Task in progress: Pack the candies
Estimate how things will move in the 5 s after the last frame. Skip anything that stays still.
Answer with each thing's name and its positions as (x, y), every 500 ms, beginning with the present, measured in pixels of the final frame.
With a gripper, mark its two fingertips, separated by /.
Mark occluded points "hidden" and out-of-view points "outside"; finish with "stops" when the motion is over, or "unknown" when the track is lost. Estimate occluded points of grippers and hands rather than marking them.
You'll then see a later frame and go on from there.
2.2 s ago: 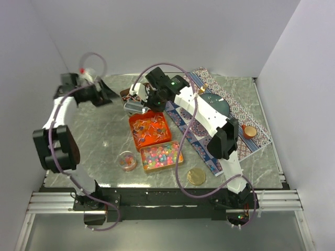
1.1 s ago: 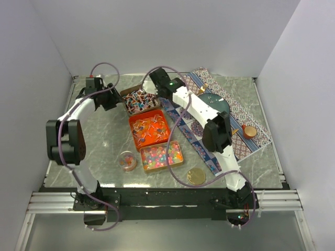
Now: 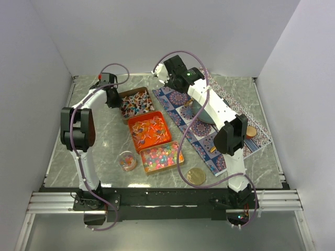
brown tin of lollipops: (137, 104) (111, 110) (108, 124) (116, 128) (125, 130) stops
orange tin of lollipops: (149, 131) (150, 131) (150, 131) (155, 131) (163, 130) stops
robot's left gripper: (119, 106)/(119, 106) (94, 113)/(94, 113) (88, 122)/(88, 122) (106, 127)/(106, 127) (104, 127)/(114, 121) (93, 140)/(101, 132) (106, 149)/(106, 149) (105, 148)/(105, 148) (105, 147)/(105, 146) stops
robot's right gripper: (183, 86)/(183, 85) (182, 87)/(182, 86) (180, 89)/(181, 88) (177, 95)/(177, 94) (157, 113)/(156, 111) (154, 103)/(153, 102) (151, 104)/(150, 103) (147, 111)/(146, 110) (138, 121)/(137, 120) (127, 124)/(126, 124) (130, 126)/(129, 126)

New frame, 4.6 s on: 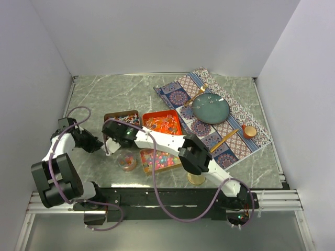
brown tin of lollipops: (122, 128) (123, 130) (123, 129) (123, 129) (124, 130) (124, 132) (126, 131) (128, 129) (129, 129) (131, 129) (135, 129)
orange tin of lollipops: (162, 128) (163, 128) (163, 128) (163, 128) (163, 129) (164, 129) (164, 129) (166, 129) (167, 129) (169, 128) (173, 127)
metal scoop: hidden hidden (126, 134) (126, 135) (126, 135) (129, 136) (130, 135) (127, 134) (128, 134) (129, 132) (132, 129)
robot's left gripper: (106, 145)/(106, 145) (106, 145)/(106, 145) (105, 144)/(105, 144) (105, 143)/(105, 143) (105, 142)/(109, 136) (107, 135)/(111, 130) (106, 135)/(110, 130) (103, 132)/(107, 127) stops
robot's right gripper: (128, 126)/(127, 125) (130, 127)/(129, 126) (129, 128)/(129, 127) (131, 131)/(130, 130) (133, 132)/(132, 131) (134, 133)/(133, 132) (137, 133)/(137, 132) (138, 130)/(137, 129) (140, 129)/(139, 128) (140, 127)/(140, 126) (144, 125)/(143, 123)

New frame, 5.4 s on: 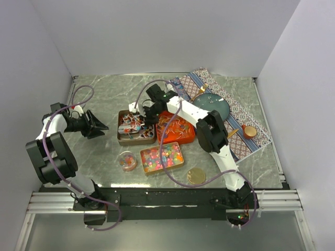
brown tin of lollipops: (136, 128) (135, 127) (135, 127) (135, 127) (135, 127) (135, 127) (135, 127) (135, 127) (135, 127) (133, 127) (127, 128)
orange tin of lollipops: (175, 127) (175, 127) (175, 127) (175, 127) (175, 128) (174, 127) (174, 127) (174, 127) (174, 128) (172, 128) (166, 130)
metal scoop: (133, 128) (132, 129) (135, 134) (138, 139) (140, 144) (138, 150) (134, 152) (147, 139) (171, 116) (171, 122) (160, 126)
robot's left gripper: (104, 133)/(108, 128) (109, 129)/(113, 126) (108, 128)/(112, 124) (102, 126)/(106, 121) (96, 119)/(102, 114) (95, 119)/(101, 114) (94, 118)/(100, 113) (107, 122)/(113, 117) (117, 124)/(122, 121) (116, 128)/(121, 125) (107, 129)/(113, 126)
robot's right gripper: (145, 126)/(145, 124) (143, 124)/(143, 123) (143, 119)/(143, 118) (152, 119)/(152, 118) (154, 136)/(153, 135) (152, 142)/(152, 141) (151, 138)/(150, 137) (154, 130)/(153, 128) (189, 111)/(189, 109) (183, 115)/(183, 113) (166, 123)/(166, 121)

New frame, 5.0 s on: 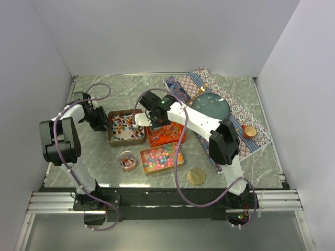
brown tin of lollipops: (127, 128) (119, 129) stops
orange tin of lollipops: (165, 130) (157, 131) stops
gold tin of colourful star candies: (162, 157) (162, 157) (162, 157) (162, 157) (162, 157) (162, 158) (163, 160) (162, 163) (158, 169) (154, 170) (151, 171)
metal scoop: (159, 126) (149, 127) hidden hidden hidden hidden hidden hidden (155, 174) (149, 175) (149, 173)
robot's left gripper: (106, 129)/(112, 126) (101, 130)/(107, 127) (106, 110)/(115, 109) (110, 126)/(119, 124) (109, 127)/(118, 124) (110, 127)/(118, 124) (110, 127)/(119, 124) (111, 128)/(119, 125) (110, 128)/(119, 125) (109, 128)/(118, 125) (106, 129)/(115, 125)
robot's right gripper: (165, 122)/(165, 120) (157, 121)/(156, 120) (179, 112)/(179, 111) (187, 134)/(186, 133) (182, 143)/(181, 142) (185, 145)/(184, 144) (181, 146)/(180, 144) (178, 159)/(178, 158) (171, 164)/(171, 163) (165, 170)/(164, 168) (162, 171)/(161, 170)

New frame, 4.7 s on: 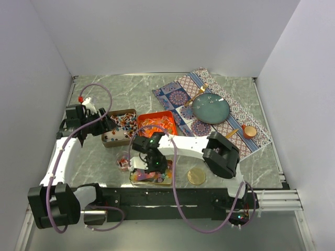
metal scoop: (148, 175) (151, 171) (144, 156) (139, 148) (130, 150) (126, 155) (125, 158) (125, 160) (127, 146) (169, 115) (217, 94)
robot's left gripper: (108, 128)/(117, 125) (105, 129)/(114, 125) (103, 126)/(111, 122) (100, 124)/(109, 120) (100, 123)/(109, 119) (101, 123)/(110, 119) (102, 123)/(112, 119) (102, 123)/(112, 119) (98, 116)/(108, 112) (96, 103)/(105, 99) (97, 105)/(107, 100)
robot's right gripper: (163, 171)/(163, 170) (165, 169)/(165, 168) (161, 150)/(160, 149) (159, 138)/(159, 137) (154, 135)/(153, 134) (148, 134)/(147, 133) (146, 134)/(145, 133) (147, 134)/(146, 133) (147, 129)/(146, 128) (200, 104)/(201, 103) (227, 95)/(228, 95)

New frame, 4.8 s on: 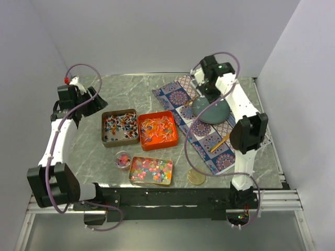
metal scoop: (202, 94) (236, 93) (240, 106) (244, 142) (249, 158) (256, 161) (259, 164) hidden hidden hidden hidden
robot's left gripper: (97, 108)/(107, 103) (97, 104)/(107, 100) (100, 98)/(110, 95) (104, 96)/(113, 93) (104, 99)/(113, 95) (103, 99)/(112, 95) (105, 104)/(114, 100) (105, 105)/(115, 102) (99, 112)/(109, 107) (98, 115)/(108, 110) (98, 117)/(108, 113)
robot's right gripper: (212, 103)/(213, 102) (242, 102)/(243, 101) (246, 105)/(248, 105) (269, 150)/(271, 150) (256, 178)/(258, 177) (259, 178)/(271, 176) (240, 138)/(250, 126) (203, 165)/(195, 147) (203, 178)/(189, 166) (182, 173)/(173, 161) (156, 164)/(156, 164)

